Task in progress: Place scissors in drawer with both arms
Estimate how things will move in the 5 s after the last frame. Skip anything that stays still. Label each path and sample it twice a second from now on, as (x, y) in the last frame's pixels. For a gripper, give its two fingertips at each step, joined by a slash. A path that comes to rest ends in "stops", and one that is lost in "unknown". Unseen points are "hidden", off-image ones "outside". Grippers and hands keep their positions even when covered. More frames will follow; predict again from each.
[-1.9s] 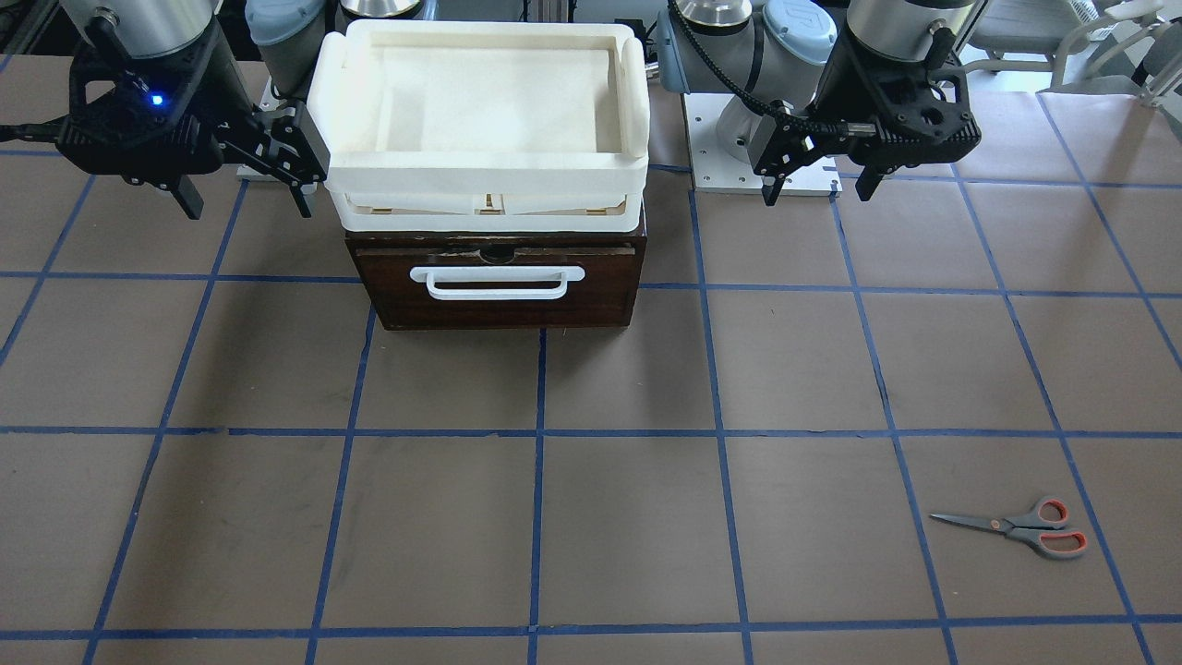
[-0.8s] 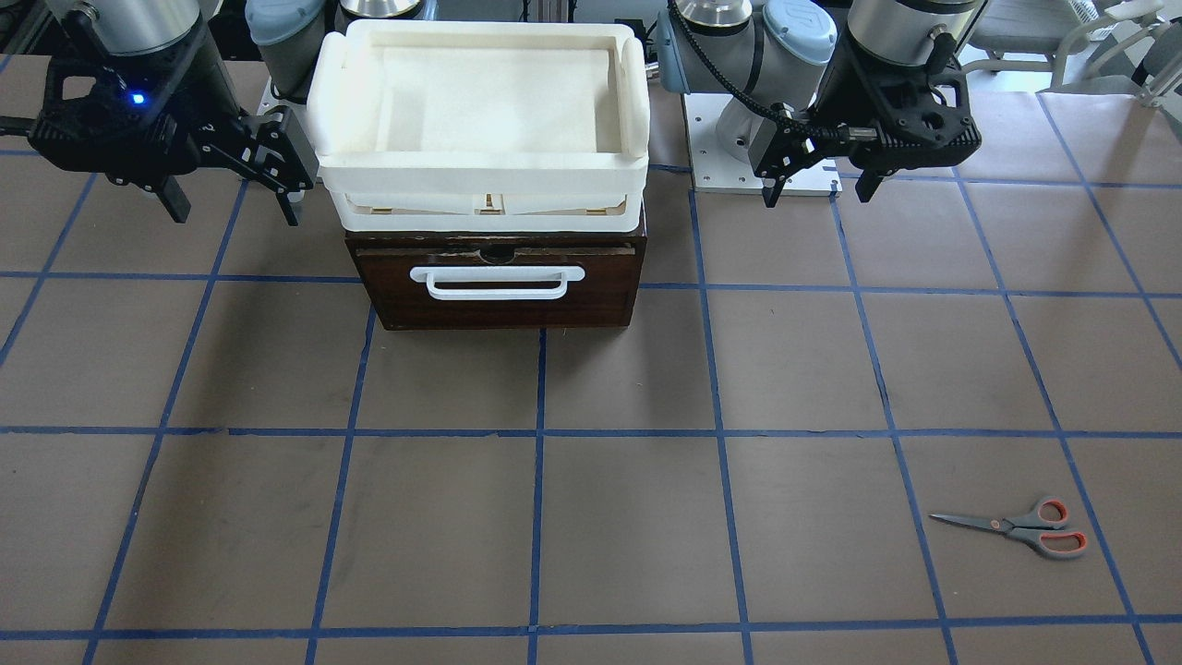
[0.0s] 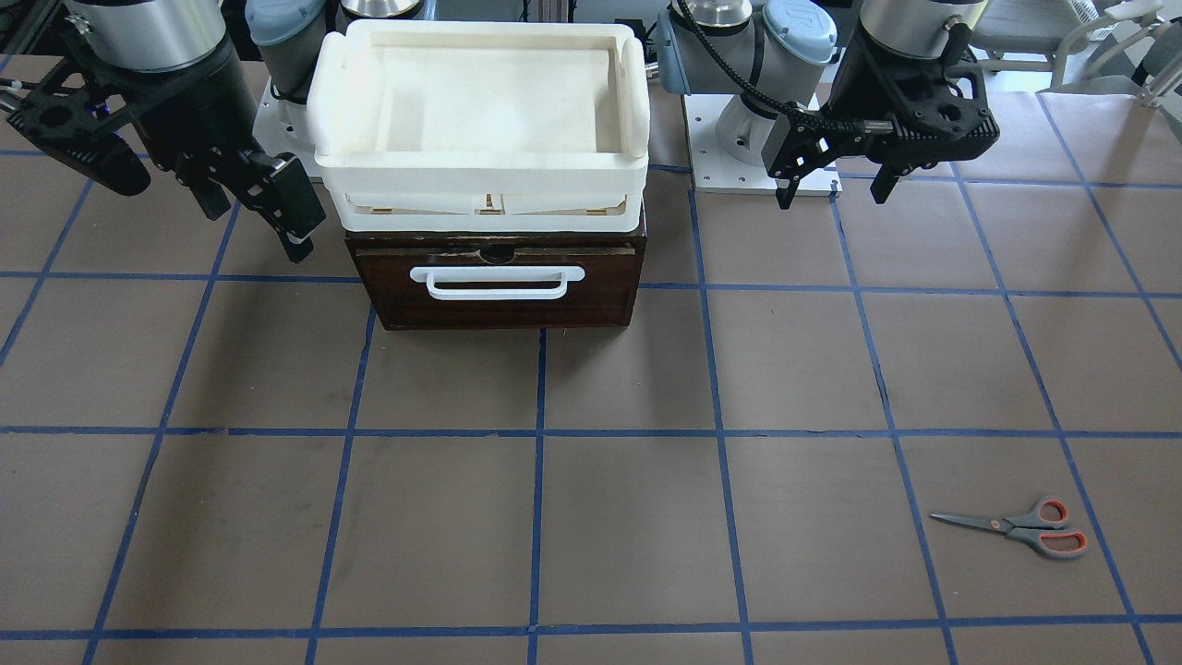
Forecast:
robot's left gripper: (863, 202)/(778, 206) (881, 269)/(797, 264) (935, 345)/(858, 333) (1004, 399)/(935, 366) (1027, 475)/(975, 416) (1016, 530)/(988, 465) (1000, 548)/(982, 484) (1005, 541)/(989, 477) (995, 538)/(976, 474) (989, 536)/(971, 473) (985, 533)/(969, 476)
robot's right gripper: (302, 252)/(223, 208) (380, 274)/(317, 218) (422, 312)/(378, 246) (468, 332)/(435, 264) (502, 339)/(475, 271) (506, 347)/(483, 279) (502, 347)/(483, 278) (500, 347)/(482, 279) (499, 343)/(483, 274) stops

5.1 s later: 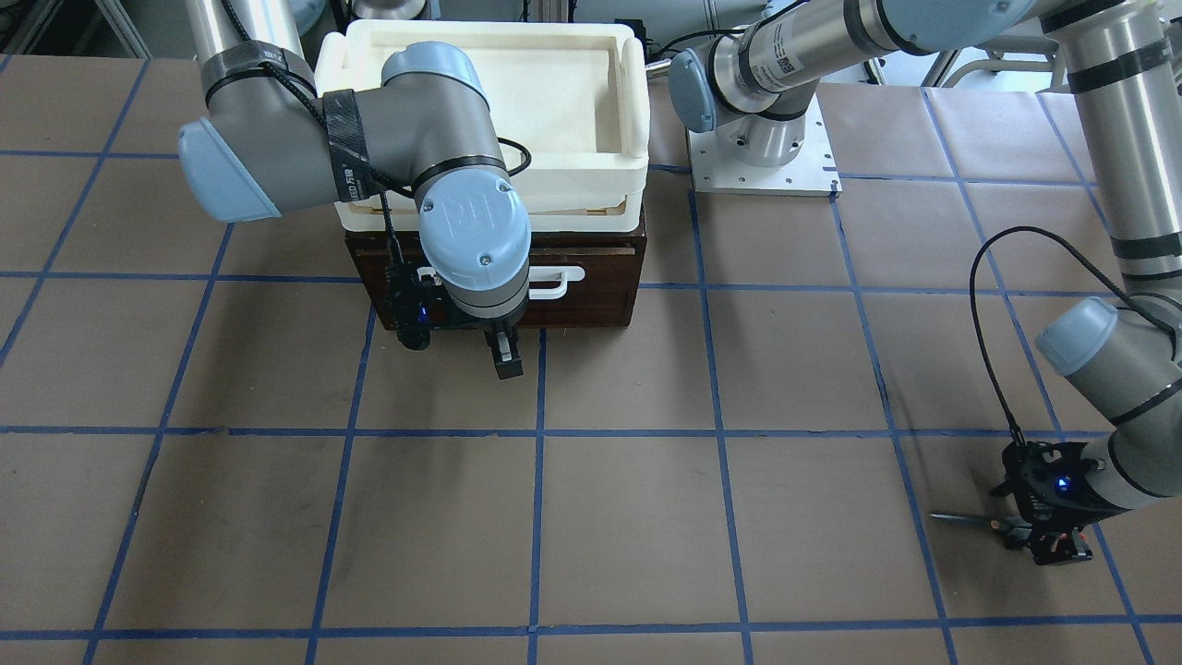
grey and orange scissors: (1021, 528) (1021, 528) (1024, 525) (1027, 521) (1030, 518) (1006, 473) (977, 420) (914, 342) (851, 267) (841, 248) (832, 230)
robot's left gripper: (983, 531)/(969, 479) (980, 525)/(970, 488) (977, 521)/(970, 493) (981, 520)/(974, 496) (985, 519)/(977, 494) (995, 487)/(986, 459) (952, 433)/(942, 404) (877, 349)/(867, 320) (815, 273)/(804, 244) (808, 256)/(797, 227) (810, 251)/(796, 223)
robot's right gripper: (498, 336)/(484, 268) (498, 337)/(484, 268) (497, 339)/(483, 271) (497, 338)/(483, 271) (496, 336)/(482, 269) (496, 336)/(481, 269) (497, 344)/(480, 277) (499, 353)/(481, 287) (501, 364)/(479, 298) (502, 377)/(479, 312) (502, 387)/(479, 321)

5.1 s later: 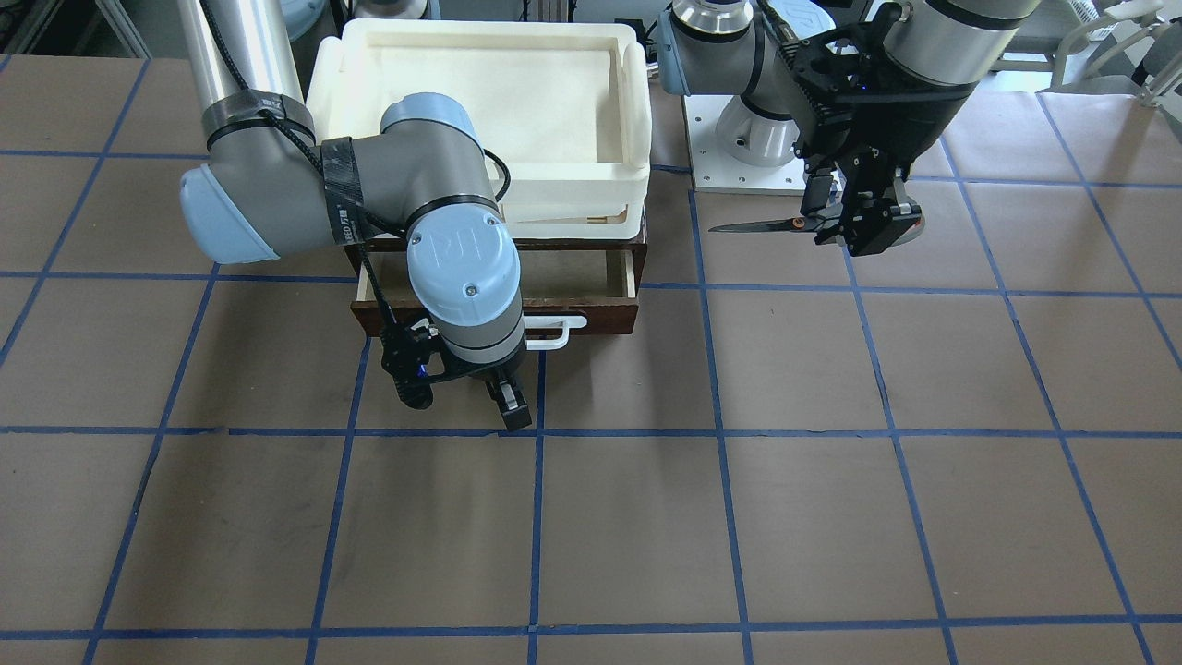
wooden drawer with white handle: (497, 288) (496, 292) (495, 296) (495, 299) (495, 302) (495, 305) (495, 309) (495, 313) (495, 317) stops
robot's right gripper: (503, 390)/(479, 325) (504, 400)/(480, 334) (504, 408)/(480, 342) (504, 412)/(478, 346) (505, 416)/(477, 350) (505, 422)/(477, 357) (506, 429)/(478, 364) (501, 434)/(472, 369) (502, 441)/(472, 375) stops

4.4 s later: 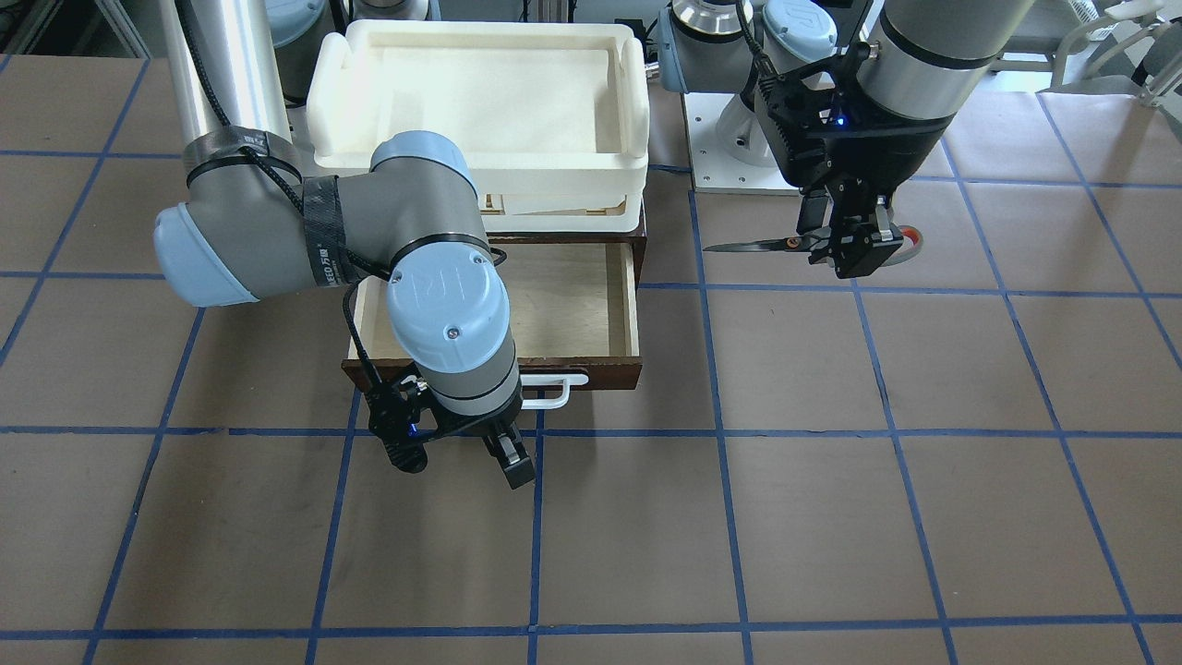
grey and orange scissors: (827, 246) (827, 246) (827, 247) (827, 248) (826, 249) (825, 250) (764, 259) (703, 268) (624, 286) (540, 307) (525, 306)
robot's left gripper: (805, 267)/(794, 238) (805, 267)/(793, 239) (805, 269)/(793, 240) (805, 269)/(793, 241) (804, 270)/(793, 241) (802, 270)/(791, 242) (767, 271)/(757, 243) (656, 293)/(653, 264) (565, 318)/(563, 289) (514, 322)/(514, 294) (511, 312)/(511, 285)
robot's right gripper: (505, 447)/(474, 381) (506, 448)/(474, 383) (507, 452)/(475, 387) (503, 447)/(470, 381) (476, 420)/(437, 353) (371, 385)/(303, 329) (287, 338)/(182, 312) (234, 318)/(117, 315) (200, 319)/(87, 319) (208, 295)/(104, 283) (213, 277)/(110, 265)

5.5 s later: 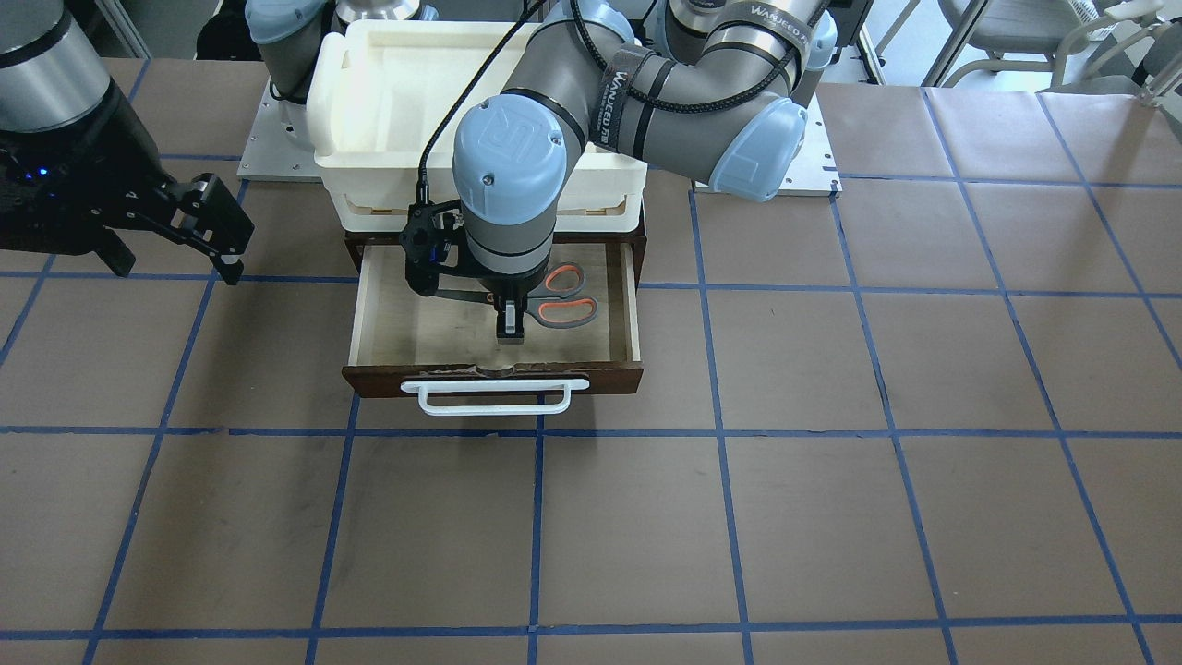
robot's left gripper: (505, 305)/(505, 278) (497, 301)/(497, 275) (494, 305)/(494, 267) (492, 314)/(491, 244) (514, 305)/(507, 232) (676, 289)/(616, 230) (844, 229)/(742, 218) (890, 228)/(793, 220) (882, 218)/(789, 210) (887, 226)/(794, 222) (875, 214)/(784, 211)
robot's right gripper: (231, 273)/(127, 262) (257, 269)/(152, 261) (258, 268)/(153, 260) (258, 268)/(154, 259) (259, 267)/(155, 258) (259, 266)/(155, 257) (262, 261)/(158, 253) (263, 258)/(160, 249) (264, 256)/(161, 248) stops

